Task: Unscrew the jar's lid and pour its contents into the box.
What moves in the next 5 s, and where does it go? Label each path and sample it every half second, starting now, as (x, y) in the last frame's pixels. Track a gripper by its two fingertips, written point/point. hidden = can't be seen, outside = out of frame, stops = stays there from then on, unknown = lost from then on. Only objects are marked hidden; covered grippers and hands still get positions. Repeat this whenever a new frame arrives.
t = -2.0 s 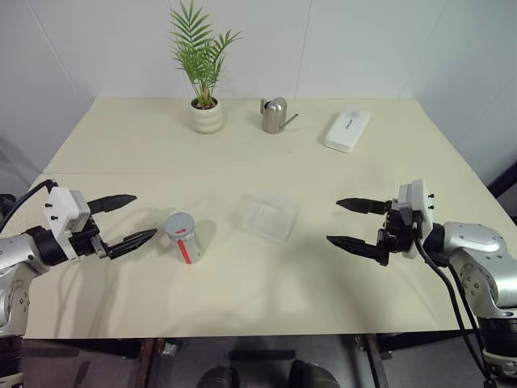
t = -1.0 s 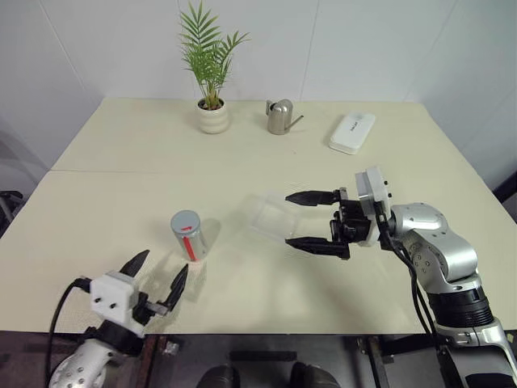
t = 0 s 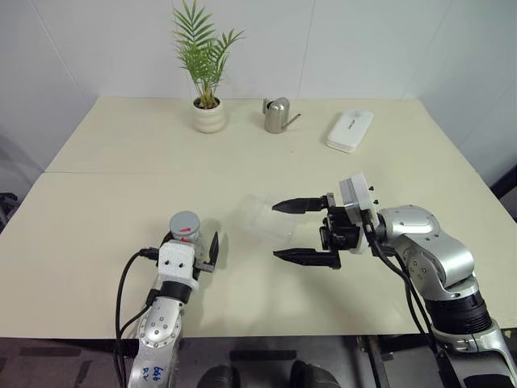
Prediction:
silver jar with red stripe: (189, 240) (195, 238) (211, 217) (225, 221) (237, 223) (250, 225) (254, 222) (244, 217) (238, 214) (237, 211) (235, 209)
gray jar lid with red arrow: (185, 225) (192, 223) (208, 201) (223, 203) (235, 205) (249, 205) (254, 202) (243, 197) (237, 192) (235, 189) (233, 186)
left gripper: (173, 230)/(217, 231) (181, 227)/(208, 226) (210, 206)/(230, 221) (223, 208)/(242, 226) (233, 209)/(252, 231) (256, 212)/(267, 236) (261, 208)/(272, 236) (249, 204)/(262, 228) (242, 201)/(256, 222) (241, 197)/(256, 219) (240, 195)/(253, 217)
right gripper: (271, 208)/(273, 253) (274, 209)/(272, 253) (279, 191)/(267, 226) (252, 186)/(236, 219) (227, 185)/(212, 213) (233, 188)/(233, 219) (233, 185)/(245, 220) (225, 171)/(227, 210) (220, 161)/(214, 202) (226, 156)/(222, 195) (277, 144)/(270, 173)

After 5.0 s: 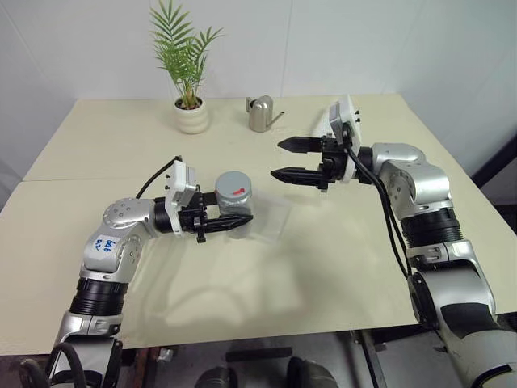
gray jar lid with red arrow: (233, 186) (233, 185) (238, 186) (235, 185) (235, 185) (237, 187) (238, 187) (237, 187) (236, 188) (239, 176) (271, 148)
right gripper: (277, 144)/(270, 173) (231, 145)/(229, 183) (213, 163)/(207, 199) (257, 157)/(249, 187) (267, 152)/(260, 183) (224, 163)/(216, 199) (223, 160)/(215, 196) (226, 162)/(220, 198) (224, 164)/(221, 202) (222, 158)/(218, 187) (255, 135)/(248, 150)

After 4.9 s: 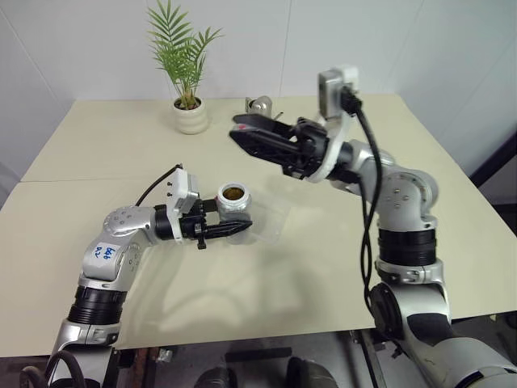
silver jar with red stripe: (235, 213) (225, 211) (227, 199) (232, 181) (254, 155) (267, 167) (254, 168) (204, 159) (149, 186) (123, 203) (123, 205)
gray jar lid with red arrow: (252, 131) (347, 217) (356, 237) (360, 239) (365, 242) (366, 242) (363, 240) (358, 238) (357, 238) stops
left gripper: (240, 202)/(253, 223) (229, 200)/(242, 219) (231, 190)/(245, 208) (235, 172)/(247, 184) (250, 154)/(258, 140) (272, 169)/(283, 163) (258, 167)/(269, 166) (199, 146)/(219, 161) (138, 178)/(165, 183) (108, 200)/(148, 202) (101, 222)/(137, 236)
right gripper: (233, 118)/(229, 133) (344, 202)/(328, 214) (354, 215)/(334, 230) (346, 194)/(331, 223) (343, 204)/(325, 233) (342, 205)/(322, 231) (340, 206)/(320, 232) (335, 208)/(318, 236) (324, 203)/(310, 234) (317, 200)/(305, 234) (317, 204)/(308, 238)

